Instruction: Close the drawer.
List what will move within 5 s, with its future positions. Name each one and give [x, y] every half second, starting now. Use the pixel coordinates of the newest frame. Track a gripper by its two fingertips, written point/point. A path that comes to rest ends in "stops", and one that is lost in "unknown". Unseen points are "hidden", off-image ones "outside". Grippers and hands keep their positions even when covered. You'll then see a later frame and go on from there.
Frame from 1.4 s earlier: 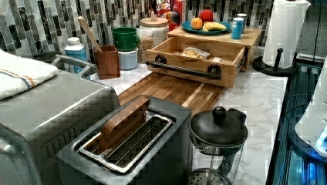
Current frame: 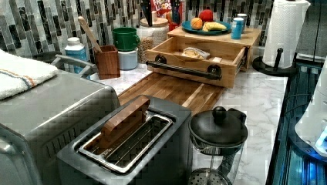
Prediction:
wooden drawer with black handle: [195, 61] [195, 61] [195, 61] [195, 61] [195, 61] [195, 61] [195, 61] [197, 60] [199, 58] [203, 54] [208, 50]
black robot gripper: [150, 26]/[176, 22] [155, 43]/[170, 40] [158, 57]/[163, 55] [155, 69]/[157, 68] [156, 79]/[158, 78] [163, 87]/[165, 87] [172, 84]/[174, 84] [179, 78]/[181, 77] [182, 74]/[183, 73] [184, 70]/[186, 69] [192, 62]/[193, 61]

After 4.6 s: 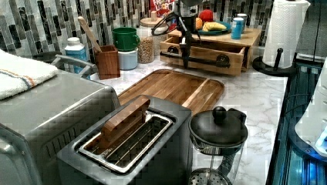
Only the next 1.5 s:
wooden drawer with black handle: [204, 53] [209, 49] stops
black robot gripper: [185, 68]/[186, 68] [192, 61]/[194, 61] [195, 58]/[196, 57] [194, 61]/[195, 60]

